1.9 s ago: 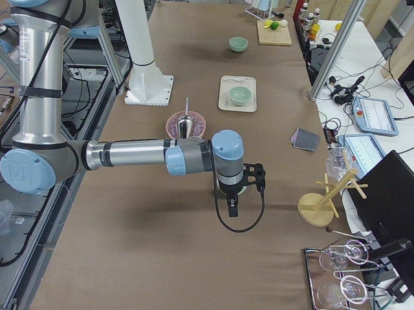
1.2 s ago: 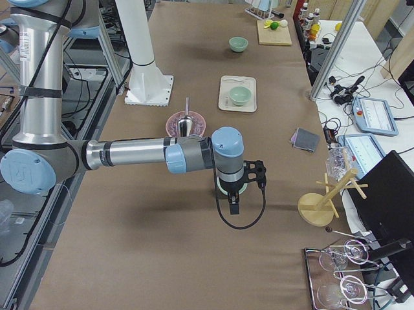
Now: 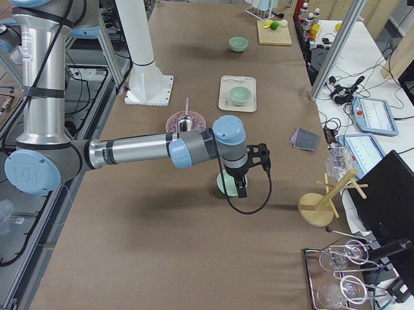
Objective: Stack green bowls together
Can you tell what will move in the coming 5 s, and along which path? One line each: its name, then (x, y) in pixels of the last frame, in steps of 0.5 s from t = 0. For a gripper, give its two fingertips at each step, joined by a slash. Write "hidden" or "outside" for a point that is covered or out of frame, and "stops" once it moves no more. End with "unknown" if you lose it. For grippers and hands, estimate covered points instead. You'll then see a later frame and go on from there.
light green bowl: (238, 45) (238, 45) (238, 45) (238, 45) (238, 45) (238, 45) (238, 45) (238, 45) (239, 48) (240, 51) (241, 55)
robot's left gripper: outside outside/(238, 1) (240, 12)/(240, 17) (240, 25)/(240, 31) (241, 33)/(241, 38) (239, 37)/(238, 41) (238, 39)/(237, 43) (237, 41)/(237, 41) (237, 41)/(237, 41) (240, 41)/(240, 41) (236, 52)/(236, 52)
robot's right gripper: (239, 172)/(243, 194) (243, 163)/(248, 183) (245, 162)/(248, 182) (245, 163)/(248, 182) (245, 163)/(248, 182) (245, 163)/(248, 182) (245, 163)/(248, 182) (245, 163)/(248, 182) (245, 163)/(248, 183) (243, 169)/(246, 189) (245, 175)/(246, 194)

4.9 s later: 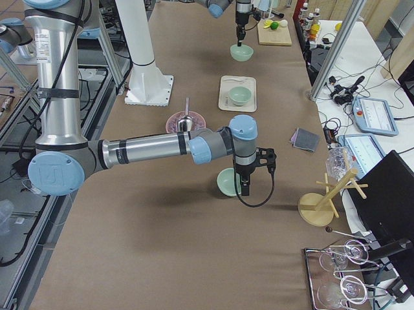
light green bowl: (241, 53) (242, 65) (244, 76) (244, 85) (244, 88) (244, 90) (243, 91) stops
robot's left gripper: (237, 49)/(237, 49) (232, 61)/(232, 61) (235, 73)/(236, 74) (238, 80)/(238, 80) (238, 83)/(238, 83) (238, 84)/(238, 84) (237, 85)/(237, 85) stops

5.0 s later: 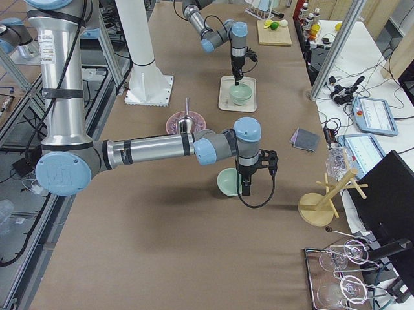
robot's left gripper: (235, 87)/(235, 87) (235, 87)/(235, 87) (235, 87)/(235, 87) (235, 87)/(235, 87) (235, 87)/(235, 87) (234, 86)/(237, 88) (237, 77)/(242, 82) (239, 55)/(244, 59) (242, 35)/(244, 40) (243, 24)/(242, 30) (242, 23)/(241, 28)
robot's right gripper: (247, 175)/(246, 194) (247, 175)/(246, 194) (247, 175)/(246, 194) (247, 175)/(246, 194) (247, 175)/(246, 194) (247, 174)/(246, 193) (247, 174)/(246, 193) (245, 174)/(244, 192) (241, 174)/(240, 192) (241, 185)/(240, 203) (239, 187)/(238, 204)

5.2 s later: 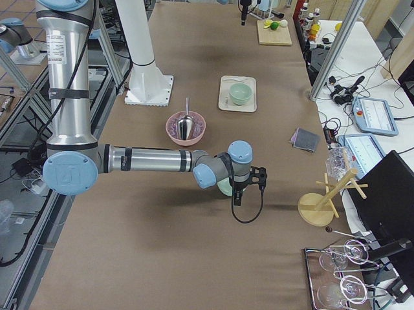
light green bowl: (232, 182) (232, 182) (232, 182) (235, 178) (238, 172) (245, 160) (254, 137) (252, 118) (249, 99) (247, 90) (245, 88)
robot's left gripper: (243, 22)/(241, 28) (243, 20)/(241, 25) (242, 20)/(240, 25) (242, 20)/(240, 25) (242, 20)/(240, 25) (242, 18)/(240, 23) (243, 6)/(240, 11) outside outside stops
robot's right gripper: (238, 188)/(237, 203) (233, 191)/(232, 204) (231, 193)/(230, 201) (230, 195)/(230, 197) (233, 191)/(233, 192) (246, 171)/(246, 171) (253, 144)/(253, 145) (250, 121)/(250, 122) (247, 105)/(247, 106) (242, 95)/(242, 96) (240, 91)/(240, 92)

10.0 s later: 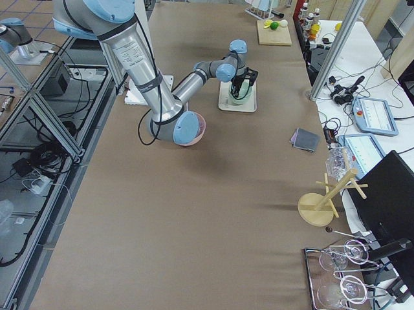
robot's right gripper: (237, 97)/(236, 98) (237, 97)/(236, 98) (237, 97)/(236, 98) (238, 95)/(237, 99) (240, 89)/(236, 100) (246, 92)/(243, 104) (261, 118)/(261, 133) (258, 169)/(261, 188) (234, 208)/(236, 231) stops

